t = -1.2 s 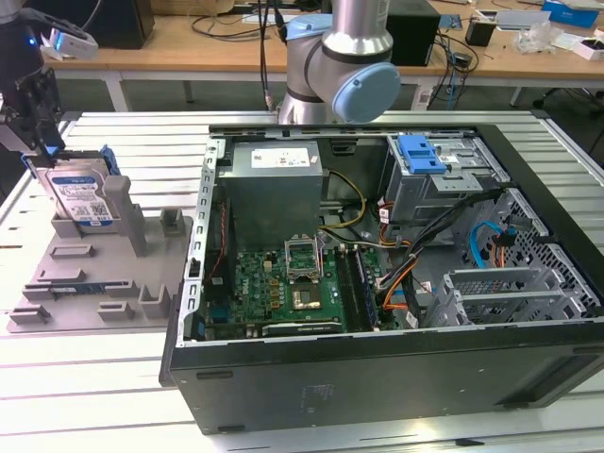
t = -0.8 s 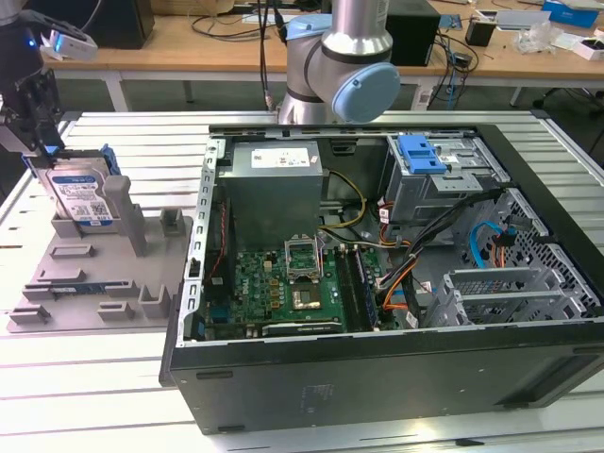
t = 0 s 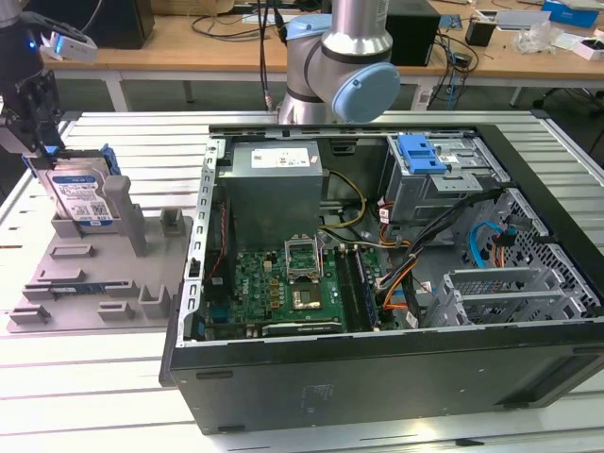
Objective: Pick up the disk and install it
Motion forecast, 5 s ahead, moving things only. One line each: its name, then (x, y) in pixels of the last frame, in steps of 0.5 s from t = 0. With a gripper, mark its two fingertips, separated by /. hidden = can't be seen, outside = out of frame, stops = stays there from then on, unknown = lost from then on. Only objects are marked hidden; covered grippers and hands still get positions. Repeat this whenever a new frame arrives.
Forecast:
gripper: (56, 152)/(46, 169) (56, 153)/(46, 170) (55, 154)/(45, 171) (55, 154)/(45, 172) (56, 155)/(46, 172) (56, 155)/(46, 172) (58, 159)/(48, 176) stops

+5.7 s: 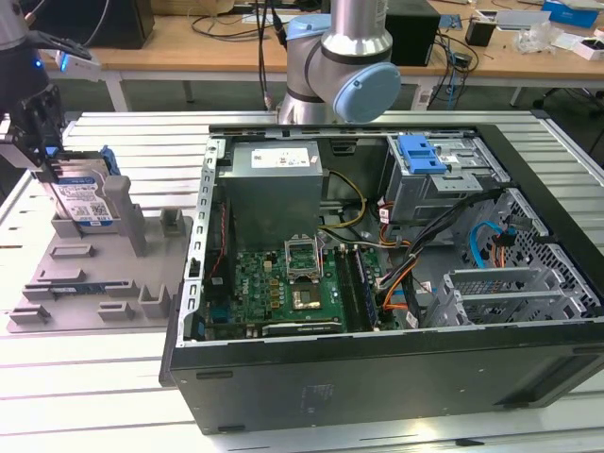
hard disk in blue caddy: (82, 193) (82, 193) (82, 193) (82, 193) (82, 193) (82, 193) (82, 193) (82, 193) (82, 193) (81, 188) (77, 180)
gripper: (60, 164)/(51, 182) (61, 165)/(51, 182) (61, 165)/(51, 182) (60, 168)/(53, 181) (60, 168)/(53, 182) (60, 169)/(54, 182) (61, 170)/(54, 182) (61, 170)/(54, 182) (61, 170)/(54, 182) (60, 168)/(53, 180) (54, 157)/(47, 169)

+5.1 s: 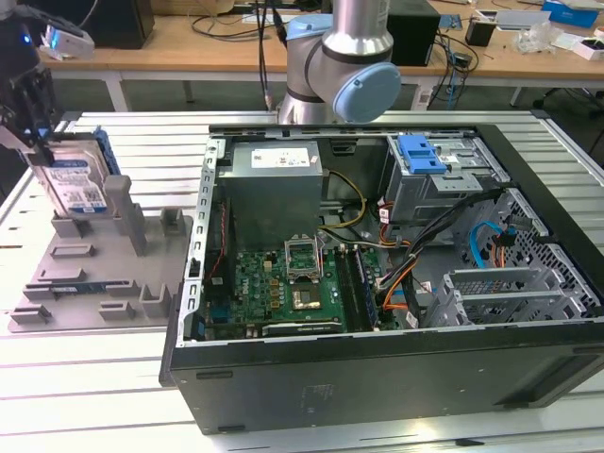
hard disk in blue caddy: (75, 177) (68, 163) (60, 145) (51, 125) (40, 100) (32, 80) (29, 74) stops
gripper: (52, 153)/(45, 165) (44, 137)/(36, 149) (34, 119)/(25, 130) (21, 95)/(12, 107) (9, 70)/outside outside outside stops

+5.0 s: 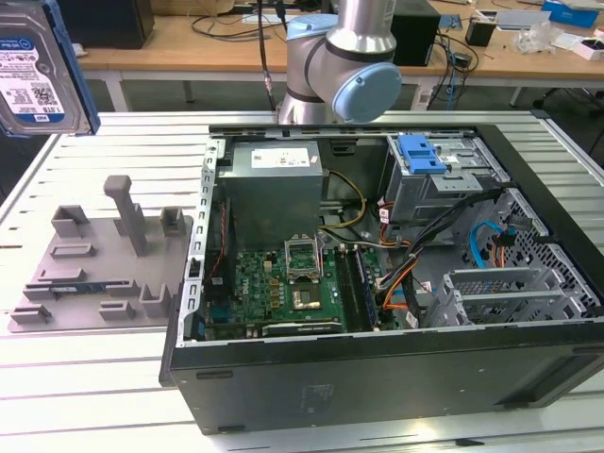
hard disk in blue caddy: (29, 71) (31, 70) (36, 71) (47, 75) (58, 78) (70, 83) (87, 91) (105, 100) (123, 108) (142, 116) (162, 124)
gripper: outside outside outside (1, 35)/outside (17, 40)/(6, 51) (34, 46)/(23, 57) (50, 53)/(40, 65) (73, 62)/(64, 76) (89, 69)/(80, 83) (108, 77)/(100, 92) (128, 85)/(122, 101)

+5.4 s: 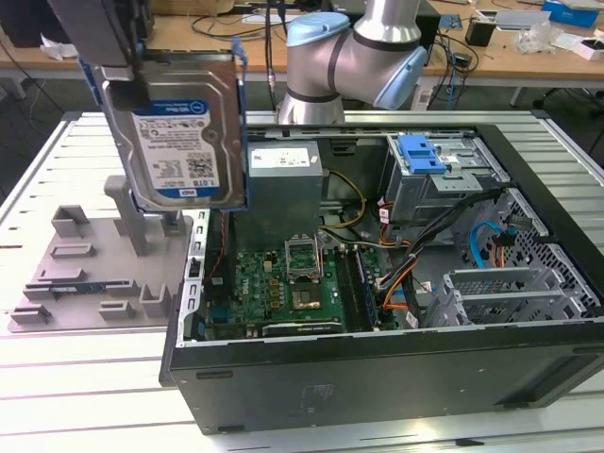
hard disk in blue caddy: (177, 130) (196, 137) (224, 147) (259, 158) (301, 169) (317, 172) (326, 174) (335, 176) stops
gripper: (147, 92)/(141, 110) (169, 101)/(164, 119) (195, 110)/(192, 129) (228, 119)/(227, 140) (268, 130)/(270, 152) (300, 137)/(305, 160) stops

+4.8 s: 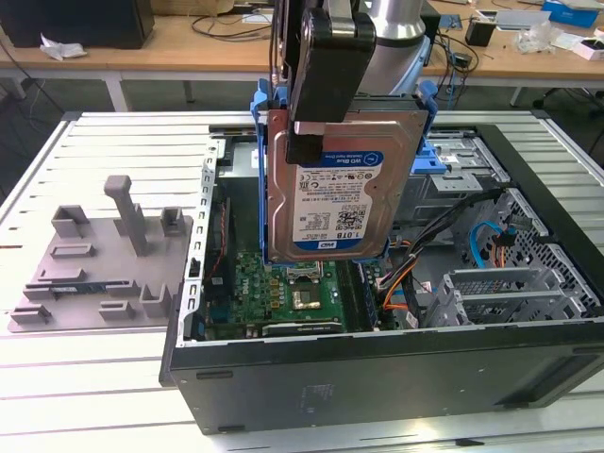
hard disk in blue caddy: (337, 176) (337, 176) (339, 175) (340, 175) (342, 177) (343, 179) (348, 181) (358, 182) (410, 187) (445, 190) (477, 193)
gripper: (305, 138)/(310, 160) (305, 137)/(310, 160) (305, 137)/(310, 160) (307, 136)/(312, 159) (308, 139)/(313, 163) (309, 142)/(314, 168) (311, 144)/(316, 170) (329, 145)/(336, 172) (366, 149)/(375, 175) (416, 155)/(428, 182) (453, 160)/(468, 188)

